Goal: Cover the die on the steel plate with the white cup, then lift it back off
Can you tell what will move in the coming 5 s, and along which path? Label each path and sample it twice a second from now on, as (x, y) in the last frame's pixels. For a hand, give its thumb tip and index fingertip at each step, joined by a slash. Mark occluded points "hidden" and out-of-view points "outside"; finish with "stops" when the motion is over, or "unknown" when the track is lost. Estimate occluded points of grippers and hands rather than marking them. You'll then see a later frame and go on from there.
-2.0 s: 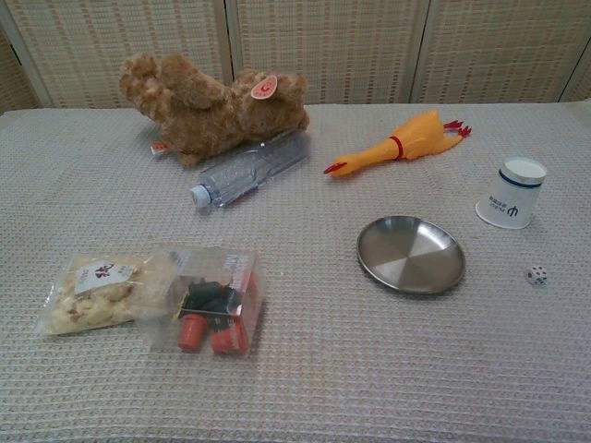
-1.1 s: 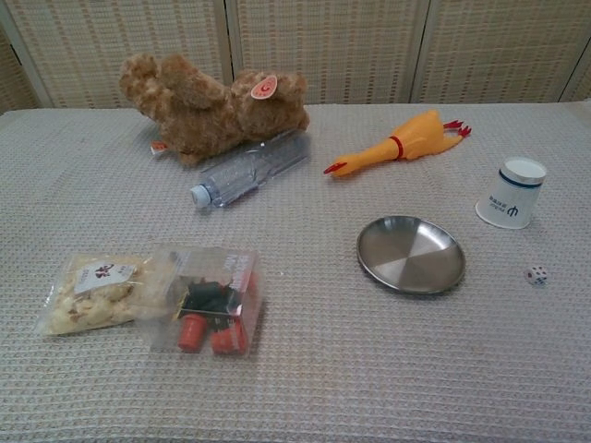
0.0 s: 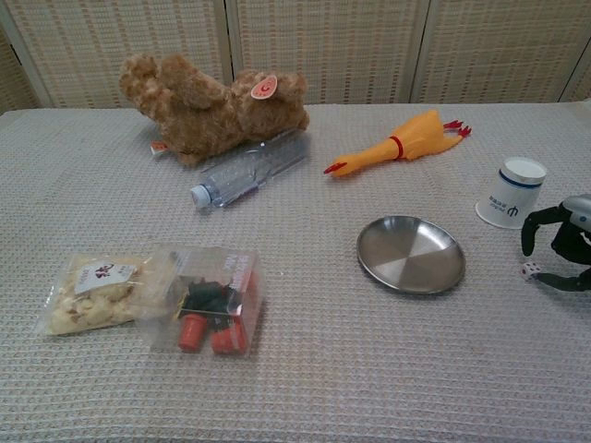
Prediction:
small white die: (531, 270) (524, 266) (488, 245) (452, 257) (442, 260) (442, 260) (442, 260) (442, 260) (442, 260) (442, 260) hidden
white paper cup: (511, 194) (511, 194) (511, 194) (511, 194) (511, 194) (511, 194) (511, 194) (518, 187) (480, 196) (446, 222) (443, 231)
robot hand: (536, 276)/(527, 254) (521, 272)/(517, 256) (487, 254)/(480, 235) (463, 251)/(452, 223) (488, 226)/(470, 184) (516, 203)/(496, 156) (506, 206)/(488, 161) (502, 182)/(504, 163) (466, 183)/(472, 170) (436, 207)/(438, 194) (431, 217)/(434, 204)

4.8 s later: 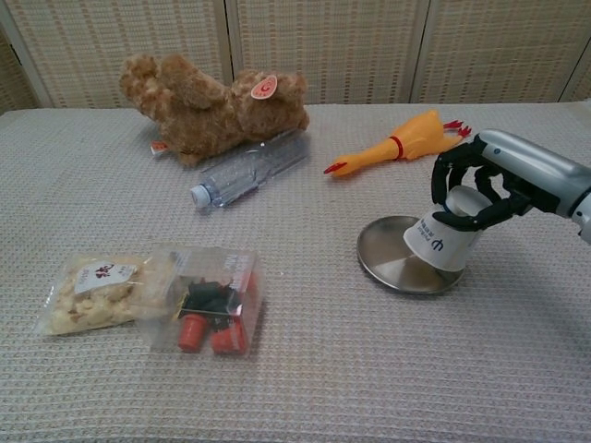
white paper cup: (447, 229) (434, 235) (407, 234) (415, 229) (418, 231) (421, 231) (417, 239) (424, 235) (418, 242) (416, 246) (427, 224)
round steel plate: (411, 255) (413, 255) (413, 256) (413, 257) (413, 257) (413, 257) (411, 261) (416, 260) (416, 262) stops
robot hand: (435, 215)/(438, 202) (422, 221)/(426, 209) (399, 213)/(402, 204) (402, 209)/(406, 200) (395, 217)/(400, 210) (391, 221)/(399, 215) (387, 227)/(394, 221) (392, 226)/(400, 220) (386, 231)/(393, 225) (385, 235)/(392, 230) (397, 210)/(404, 206)

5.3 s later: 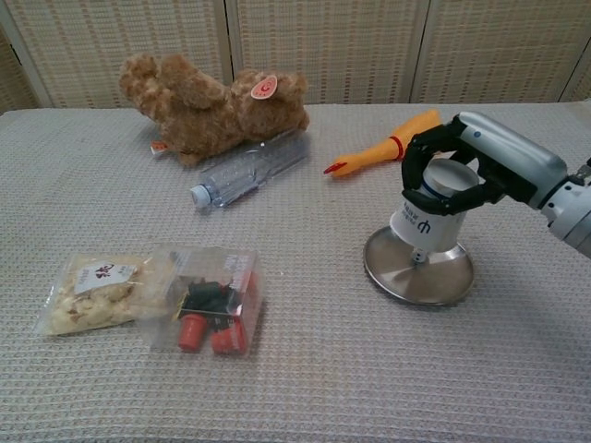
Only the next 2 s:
white paper cup: (433, 207) (542, 194) (553, 225) (537, 236) (537, 236)
robot hand: (404, 192)/(411, 187) (508, 185)/(517, 180) (541, 221)/(531, 194) (549, 244)/(519, 186) outside

